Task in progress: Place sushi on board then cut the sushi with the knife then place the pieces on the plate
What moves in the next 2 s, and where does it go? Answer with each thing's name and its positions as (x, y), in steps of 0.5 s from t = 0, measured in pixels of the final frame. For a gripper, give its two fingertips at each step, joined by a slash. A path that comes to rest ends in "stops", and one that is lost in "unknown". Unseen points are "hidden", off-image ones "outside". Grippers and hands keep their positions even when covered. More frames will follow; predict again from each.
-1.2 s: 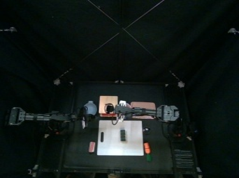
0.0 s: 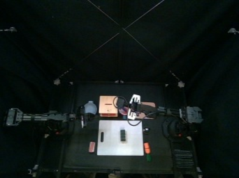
red plastic knife: hidden (127, 111) (125, 123) (125, 127) (124, 127)
robot's left gripper: (97, 116)/(97, 116) (98, 117)/(98, 117) (103, 119)/(103, 122) (109, 122)/(108, 131) (114, 124)/(114, 133)
robot's right gripper: (131, 108)/(131, 107) (133, 115)/(134, 114) (132, 126)/(132, 125) (132, 127)/(132, 126) (131, 128)/(130, 128)

